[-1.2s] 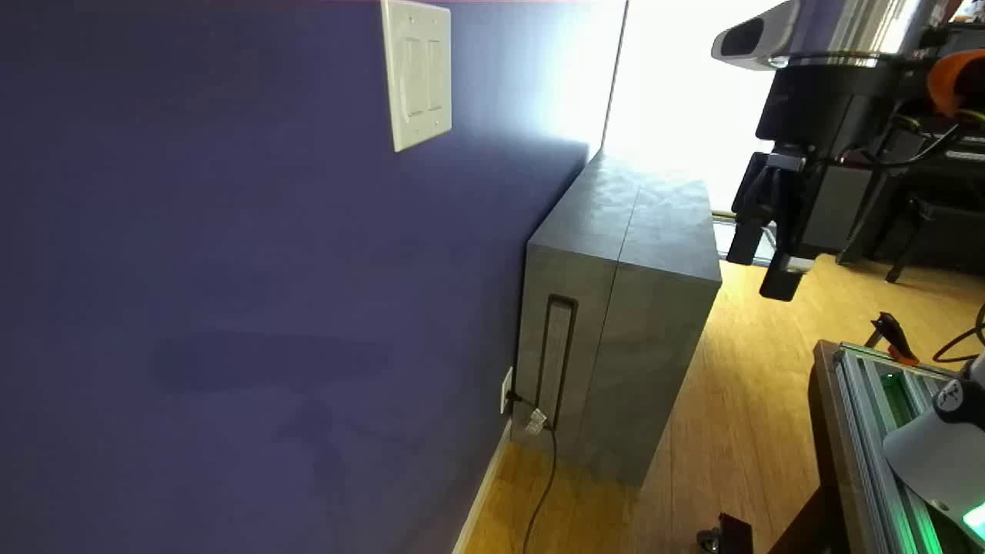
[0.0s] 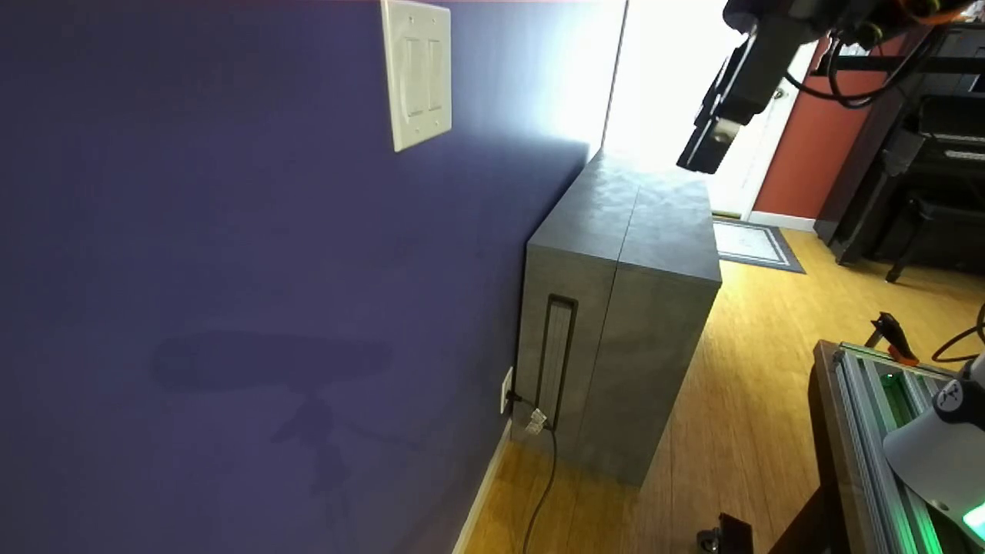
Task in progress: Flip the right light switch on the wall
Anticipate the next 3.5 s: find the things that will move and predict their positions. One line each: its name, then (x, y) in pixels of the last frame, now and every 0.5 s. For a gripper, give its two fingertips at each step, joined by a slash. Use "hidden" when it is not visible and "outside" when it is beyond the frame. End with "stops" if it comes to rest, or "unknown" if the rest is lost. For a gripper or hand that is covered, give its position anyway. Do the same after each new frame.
gripper: (686, 170)/(700, 174) (610, 107)/(601, 85) (530, 62)/(523, 52) (477, 48)/(477, 48) (447, 55)/(446, 55) (439, 61)/(438, 60) (540, 131)/(534, 130) (681, 55)/(678, 51)

